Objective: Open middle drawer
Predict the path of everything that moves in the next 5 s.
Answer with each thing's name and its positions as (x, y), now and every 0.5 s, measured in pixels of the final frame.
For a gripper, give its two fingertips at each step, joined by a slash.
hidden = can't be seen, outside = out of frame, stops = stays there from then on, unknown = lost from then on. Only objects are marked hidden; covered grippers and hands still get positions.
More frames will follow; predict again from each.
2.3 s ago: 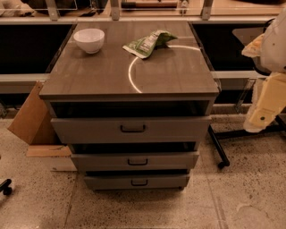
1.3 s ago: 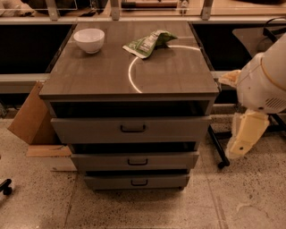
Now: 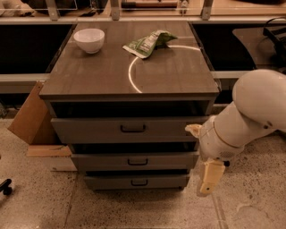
robot gripper: (186, 128)/(202, 194) (183, 137)/(199, 199) (181, 146)/(196, 205) (178, 153)/(192, 206) (174, 153)/(188, 200) (172, 153)/(186, 199) (167, 152)/(180, 197) (162, 152)/(173, 195) (160, 151)/(169, 194) (160, 150)/(166, 190) (159, 149)/(164, 187)

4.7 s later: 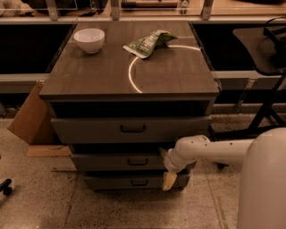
gray middle drawer: (135, 157) (135, 157) (135, 161) (135, 163) stops
robot gripper: (160, 149)/(165, 189) (159, 149)/(163, 187) (160, 156)/(161, 184) (160, 159)/(161, 176) (160, 161)/(161, 174) (160, 162)/(161, 174) (160, 163)/(161, 174) (160, 164)/(161, 178) (160, 160)/(164, 188) (161, 153)/(166, 194) (161, 154)/(168, 198)

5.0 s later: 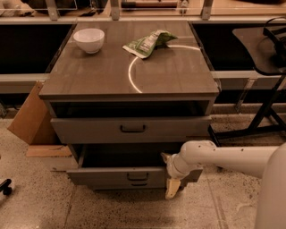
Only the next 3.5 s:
gray middle drawer: (135, 165) (135, 165) (134, 168) (134, 173) (134, 177) stops
robot gripper: (161, 154)/(168, 198) (161, 161)/(168, 200) (161, 170)/(167, 200) (162, 178)/(166, 198) (163, 187)/(164, 196) (161, 183)/(164, 199) (160, 180)/(164, 201) (164, 162)/(178, 211)

